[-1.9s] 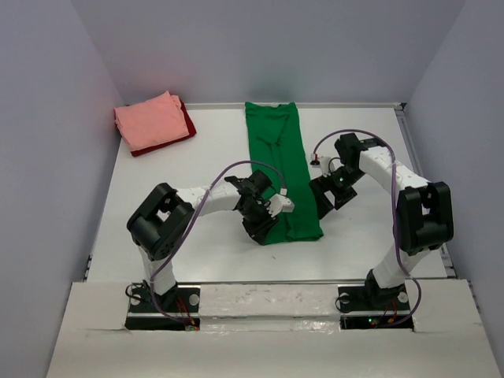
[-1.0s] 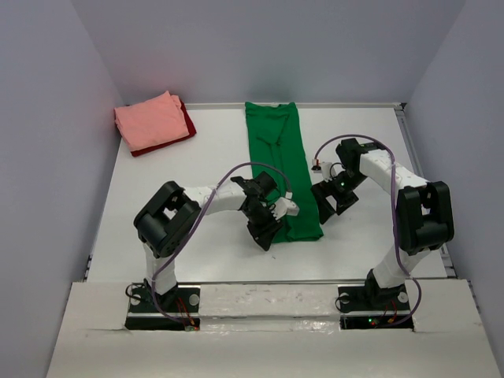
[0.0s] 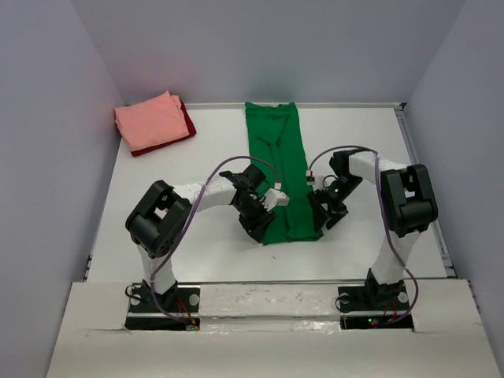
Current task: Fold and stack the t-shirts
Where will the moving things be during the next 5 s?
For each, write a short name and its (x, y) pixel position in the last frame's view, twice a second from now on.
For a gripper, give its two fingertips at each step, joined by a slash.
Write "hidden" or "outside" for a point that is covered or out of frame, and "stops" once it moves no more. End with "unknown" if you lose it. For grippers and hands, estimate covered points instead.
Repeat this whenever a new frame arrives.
robot's left gripper: (258, 235)/(262, 242) (258, 235)/(262, 242) (258, 232)/(261, 237) (256, 230)/(260, 234) (257, 226)/(260, 230) (260, 234)/(263, 238) (263, 244)/(266, 249) (265, 243)/(268, 248) (259, 234)/(264, 239) (264, 234)/(268, 239) (266, 241)/(268, 243)
robot's right gripper: (315, 232)/(327, 228) (315, 229)/(324, 228) (315, 234)/(325, 232) (315, 232)/(318, 232) stops

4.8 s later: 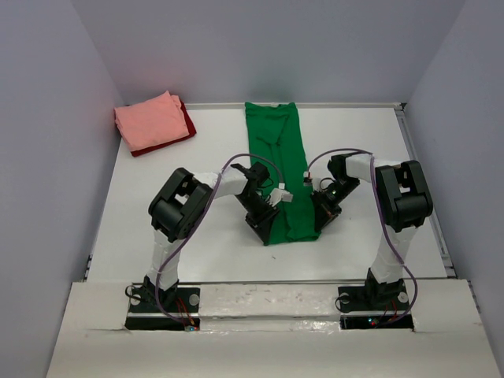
green t-shirt: (281, 174) (281, 174) (281, 171) (280, 162) (278, 157) (277, 154) (277, 153) stops
robot's left gripper: (266, 240)/(268, 243) (267, 243)/(267, 243) (262, 227)/(262, 227) (260, 197)/(260, 197) (260, 194)/(260, 194) (259, 178)/(259, 178) (257, 178)/(257, 178) (258, 173)/(258, 173) (256, 170)/(256, 170) (256, 162)/(256, 162) (255, 165)/(255, 165)
robot's right gripper: (316, 231)/(316, 231) (316, 231)/(316, 231) (314, 220)/(314, 220) (313, 214)/(313, 214) (309, 191)/(309, 191) (307, 185)/(307, 185) (303, 176)/(303, 176) (300, 172)/(300, 172) (298, 163)/(298, 163) stops

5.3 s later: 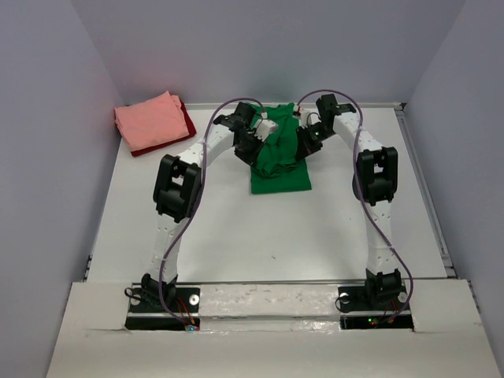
robot's left gripper: (255, 166)/(255, 166) (244, 160)/(260, 172) (234, 136)/(252, 149) (200, 124)/(224, 136) (182, 136)/(206, 146) stops
robot's right gripper: (297, 160)/(297, 160) (292, 162)/(305, 157) (295, 150)/(310, 143) (295, 151)/(305, 142) (291, 177)/(298, 173) (283, 182)/(288, 178) (280, 173)/(287, 168) (281, 169)/(291, 161) (282, 155)/(294, 143) (281, 136)/(294, 122) (281, 153)/(286, 142)

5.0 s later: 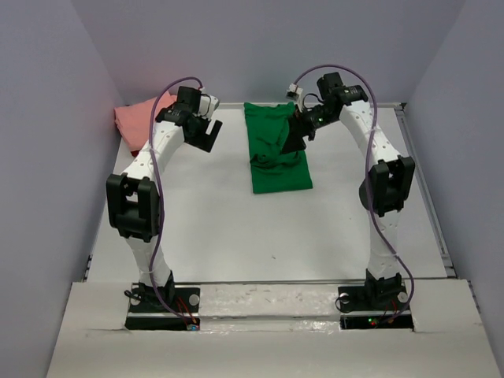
green t-shirt: (277, 149) (277, 149) (277, 149) (277, 149) (277, 149) (277, 149) (277, 149) (277, 149) (280, 142) stops
robot's left gripper: (185, 138)/(208, 148) (187, 139)/(210, 149) (188, 138)/(210, 148) (188, 139)/(211, 149) (188, 139)/(211, 150) (189, 139)/(211, 149) (191, 139)/(213, 149) (191, 140)/(213, 150) (192, 140)/(214, 151) (196, 140)/(217, 152) (199, 141)/(220, 153)
robot's right gripper: (281, 153)/(286, 142) (268, 191)/(272, 183) (268, 190)/(272, 178) (267, 182)/(272, 168) (266, 175)/(271, 159) (265, 175)/(271, 160) (265, 177)/(271, 162) (268, 180)/(274, 166) (269, 167)/(277, 151) (269, 153)/(280, 136) (268, 138)/(281, 119)

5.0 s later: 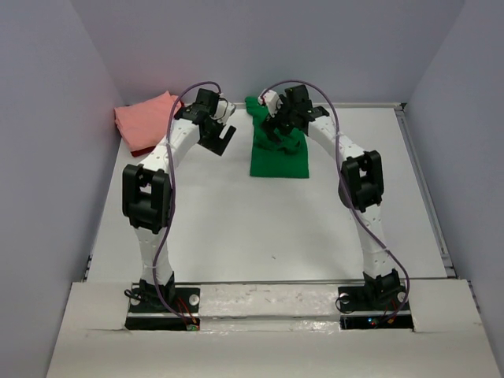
robot's left gripper: (199, 141)/(220, 153) (211, 143)/(231, 156) (225, 147)/(244, 161) (228, 148)/(246, 162) (228, 149)/(246, 162) (226, 148)/(245, 162) (225, 149)/(244, 162) (224, 150)/(243, 163) (224, 150)/(243, 163) (224, 140)/(243, 154) (205, 144)/(226, 156)
robot's right gripper: (268, 138)/(281, 119) (276, 137)/(289, 118) (284, 159)/(297, 150) (278, 155)/(288, 148) (278, 163)/(288, 157) (280, 163)/(291, 156) (281, 160)/(293, 152) (283, 153)/(297, 143) (284, 142)/(300, 131) (293, 128)/(309, 113) (281, 173)/(293, 160)

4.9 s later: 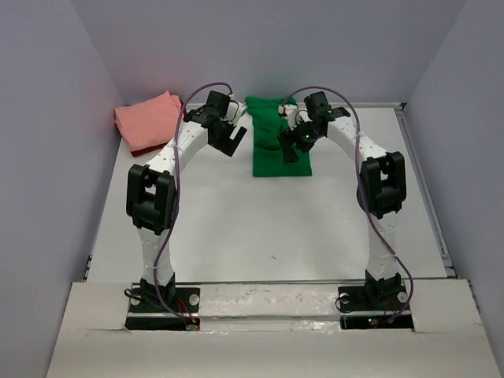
green t-shirt: (279, 138) (279, 138) (279, 138) (282, 145) (285, 154) (287, 163) stops
robot's left gripper: (210, 140)/(231, 152) (205, 143)/(226, 155) (206, 142)/(227, 155) (208, 142)/(229, 154) (212, 141)/(233, 155) (214, 141)/(235, 155) (216, 140)/(237, 155) (218, 138)/(238, 153) stops
robot's right gripper: (283, 162)/(296, 148) (277, 162)/(289, 147) (276, 169)/(288, 153) (277, 172)/(288, 157) (282, 190)/(294, 175) (284, 201)/(295, 186) (281, 192)/(292, 177) (276, 173)/(288, 156) (277, 184)/(288, 169) (268, 187)/(279, 172) (265, 190)/(275, 177)

